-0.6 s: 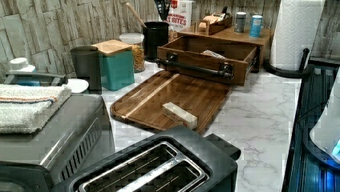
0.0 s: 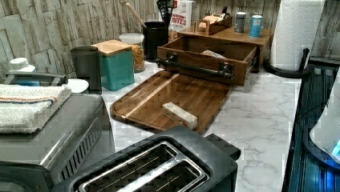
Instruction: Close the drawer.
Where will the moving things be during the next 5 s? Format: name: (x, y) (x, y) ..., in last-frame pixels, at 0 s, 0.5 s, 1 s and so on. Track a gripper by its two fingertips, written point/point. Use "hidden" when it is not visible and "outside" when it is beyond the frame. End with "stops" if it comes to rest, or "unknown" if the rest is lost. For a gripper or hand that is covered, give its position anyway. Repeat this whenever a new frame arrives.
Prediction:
wooden drawer with black handle: (206, 59) (206, 59) (206, 59) (206, 59) (206, 59) (206, 59) (206, 59) (209, 57) (213, 54) (216, 52) (219, 50)
black robot gripper: (166, 21)/(164, 18) (170, 38)/(169, 32) (175, 54)/(173, 47) (179, 69)/(177, 61) (182, 80)/(180, 76) (188, 86)/(186, 85) (191, 81)/(189, 79) (193, 71)/(192, 69) (199, 64)/(198, 63) (204, 61)/(203, 59) (209, 57)/(208, 56)

